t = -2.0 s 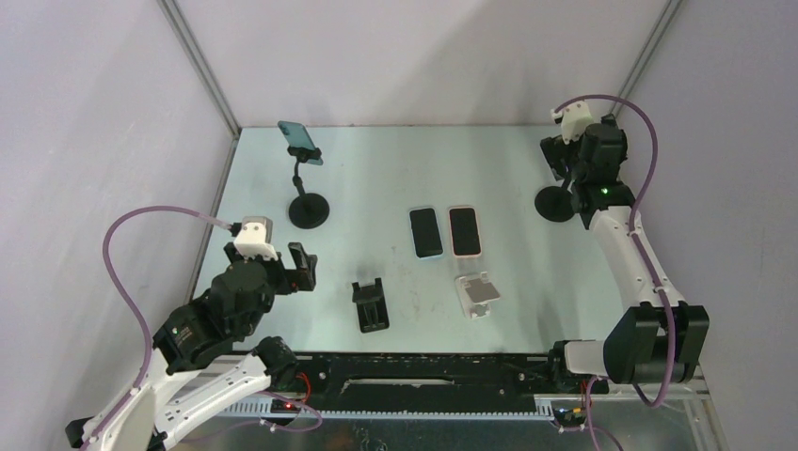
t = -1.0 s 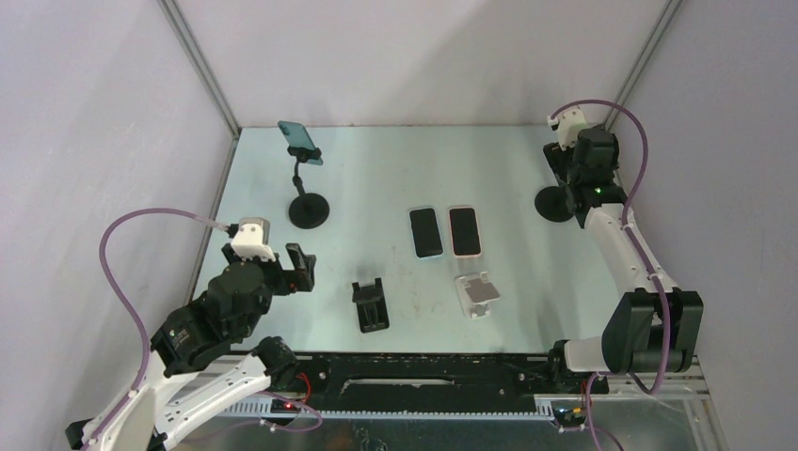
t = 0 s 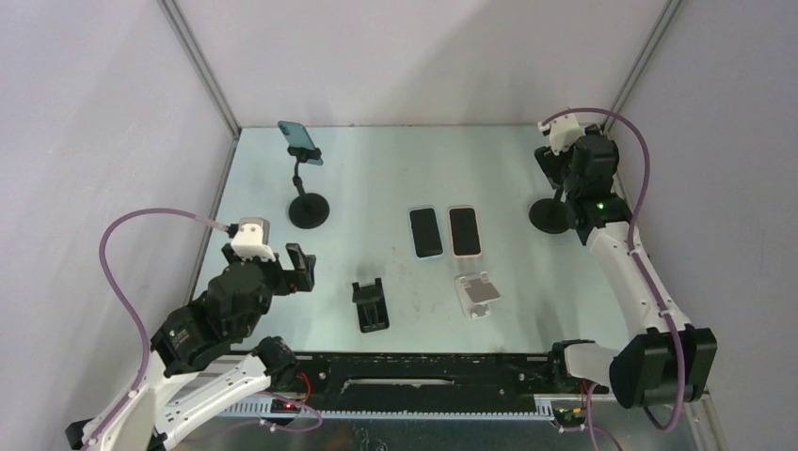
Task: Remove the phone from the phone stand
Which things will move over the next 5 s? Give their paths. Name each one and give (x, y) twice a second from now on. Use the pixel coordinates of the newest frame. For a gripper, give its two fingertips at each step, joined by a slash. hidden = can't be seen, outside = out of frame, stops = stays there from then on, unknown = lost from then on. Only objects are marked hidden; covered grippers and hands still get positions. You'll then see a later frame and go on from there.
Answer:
black round-base phone stand: (556, 197) (531, 198) (492, 216) (443, 246) (434, 287) (438, 312) (438, 329) (439, 338) (439, 342) (443, 344) (449, 347)
dark blue phone: hidden hidden hidden (463, 216) (448, 251) (452, 275) (455, 288) (456, 297) (456, 301) (454, 304) (452, 307)
robot's left gripper: (273, 255)/(313, 255) (274, 255)/(313, 256) (273, 255)/(313, 257) (288, 243)/(324, 252) (333, 253)/(358, 270) (388, 287)/(405, 319) (411, 277)/(428, 308) (428, 293)/(438, 329) (432, 299)/(441, 333) (437, 301)/(445, 327) (442, 297)/(450, 322)
robot's right gripper: (561, 161)/(593, 148) (537, 163)/(569, 147) (499, 174)/(529, 153) (442, 209)/(462, 177) (423, 257)/(431, 221) (434, 286)/(438, 250) (440, 308)/(440, 270) (444, 319)/(441, 280) (444, 323)/(439, 283) (441, 328)/(435, 288) (439, 331)/(431, 292)

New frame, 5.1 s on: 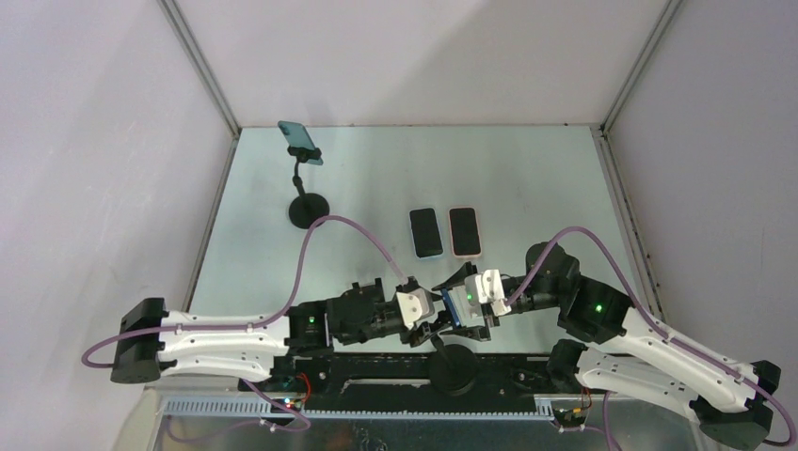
black round-base phone stand: (450, 348) (450, 346) (449, 344) (446, 339) (434, 336) (420, 321) (419, 324) (421, 342) (421, 348) stops
dark blue phone: (451, 308) (450, 308) (450, 306) (449, 304) (441, 301) (416, 282) (414, 283) (425, 303) (427, 310) stops
robot's left gripper: (443, 297)/(451, 322) (444, 299)/(452, 324) (446, 304)/(452, 322) (447, 309)/(449, 314) (438, 310)/(440, 315) (412, 291)/(415, 296) (411, 293)/(414, 298) (421, 311)/(422, 316) (423, 318)/(424, 323) stops
robot's right gripper: (439, 331)/(431, 292) (438, 330)/(432, 291) (438, 329)/(432, 290) (437, 326)/(431, 287) (440, 326)/(437, 274) (439, 288)/(457, 245) (447, 299)/(463, 255) (446, 320)/(447, 270) (434, 328)/(428, 278) (430, 335)/(420, 287) (429, 334)/(420, 291)

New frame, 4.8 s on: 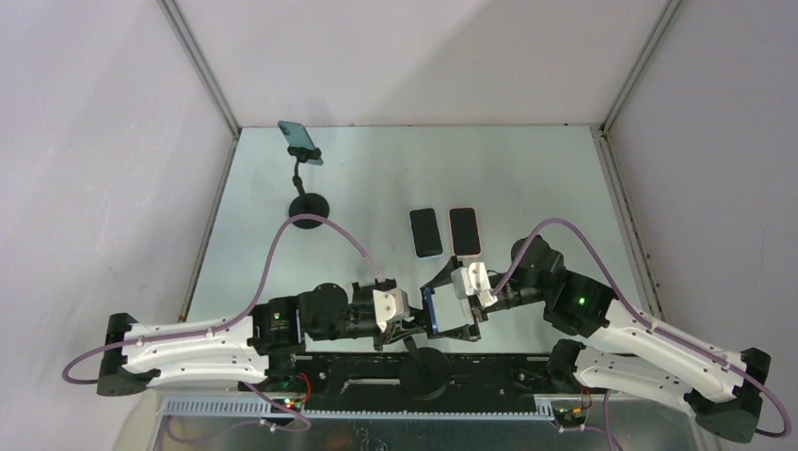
black round-base phone stand: (423, 350) (423, 350) (423, 349) (428, 340) (432, 335) (433, 342) (433, 354) (432, 352) (432, 350) (408, 315) (376, 267)
dark blue phone: (430, 313) (430, 313) (430, 311) (431, 302) (434, 296) (439, 303) (447, 316) (452, 331) (456, 345) (459, 338) (461, 324)
robot's left gripper: (426, 321)/(427, 327) (426, 321)/(427, 327) (427, 321)/(428, 326) (430, 314)/(432, 319) (435, 310)/(436, 316) (436, 317)/(438, 323) (438, 330)/(439, 336) (432, 331)/(432, 337) (432, 324)/(433, 330) (429, 295)/(431, 300) (403, 213)/(407, 217)
robot's right gripper: (429, 334)/(420, 290) (428, 332)/(420, 294) (428, 330)/(420, 291) (427, 319)/(421, 281) (430, 311)/(422, 274) (439, 318)/(426, 282) (450, 329)/(434, 294) (449, 341)/(432, 305) (456, 359)/(439, 321) (469, 380)/(453, 339) (458, 347)/(458, 307)

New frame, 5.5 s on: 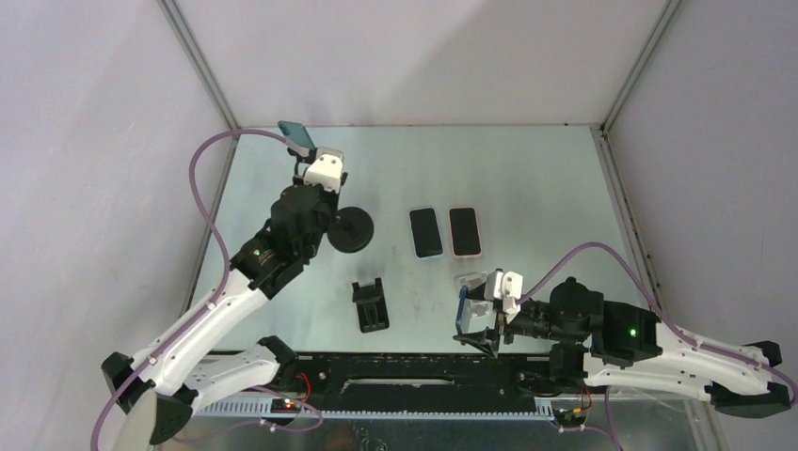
black round-base phone stand: (342, 214) (319, 233) (319, 238) stops
dark blue phone: (464, 308) (459, 299) (457, 299) (455, 299) (443, 272) (428, 246) (389, 236) (396, 241) (399, 241) stops
robot's left gripper: (326, 183)/(331, 184) (301, 207)/(307, 207) (297, 219)/(310, 218) (285, 219)/(324, 216) (277, 212)/(318, 206) (269, 235)/(310, 233) (269, 249)/(309, 245) stops
robot's right gripper: (452, 334)/(459, 297) (447, 322)/(460, 290) (444, 322)/(457, 290) (444, 321)/(457, 290) (424, 303)/(444, 278) (415, 245)/(443, 239) (374, 232)/(400, 230) (383, 240)/(408, 239) (385, 240)/(411, 238) (391, 238)/(416, 234) (387, 240)/(416, 233)

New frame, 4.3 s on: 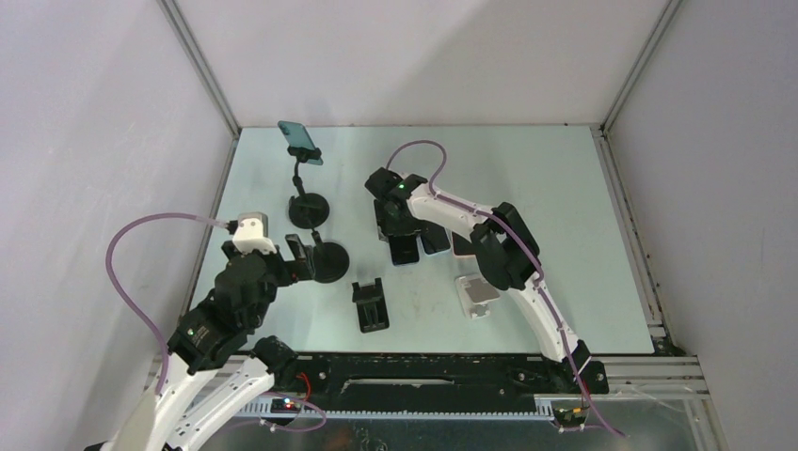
robot's left gripper: (270, 250)/(309, 246) (271, 249)/(310, 245) (272, 248)/(311, 245) (261, 193)/(306, 191) (271, 177)/(310, 178) (276, 173)/(313, 179) (272, 160)/(302, 166) (283, 165)/(309, 170) (286, 165)/(309, 169) (288, 161)/(310, 165) (294, 164)/(314, 167)
robot's right gripper: (391, 238)/(416, 235) (390, 240)/(415, 233) (388, 240)/(417, 232) (401, 228)/(434, 219) (427, 237)/(461, 228) (433, 248)/(465, 239) (432, 253)/(464, 243) stops

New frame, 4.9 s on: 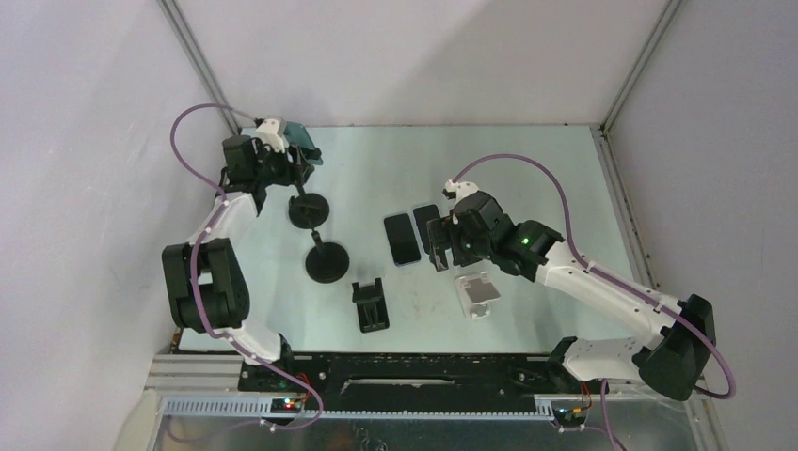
black round-base phone stand: (307, 191) (307, 191) (307, 191) (310, 188) (314, 178) (330, 161) (372, 176) (410, 244) (425, 295) (426, 306) (423, 313)
teal phone: (301, 143) (301, 143) (301, 143) (302, 140) (303, 129) (318, 109) (367, 121) (420, 195) (447, 255) (451, 276) (450, 294)
robot's left gripper: (294, 164)/(314, 167) (294, 163)/(312, 166) (297, 160)/(312, 162) (303, 159)/(309, 160) (304, 158)/(304, 158) (310, 130)/(310, 130) (362, 130)/(362, 130) (412, 215)/(412, 215) (435, 276)/(435, 276) (437, 289)/(437, 289) (433, 304)/(433, 304)
robot's right gripper: (432, 257)/(463, 247) (433, 258)/(464, 248) (435, 262)/(466, 251) (436, 261)/(467, 250) (443, 252)/(476, 243) (456, 246)/(490, 239) (481, 243)/(516, 237) (489, 248)/(523, 238) (487, 267)/(516, 247) (486, 315)/(497, 275) (467, 326)/(469, 283)

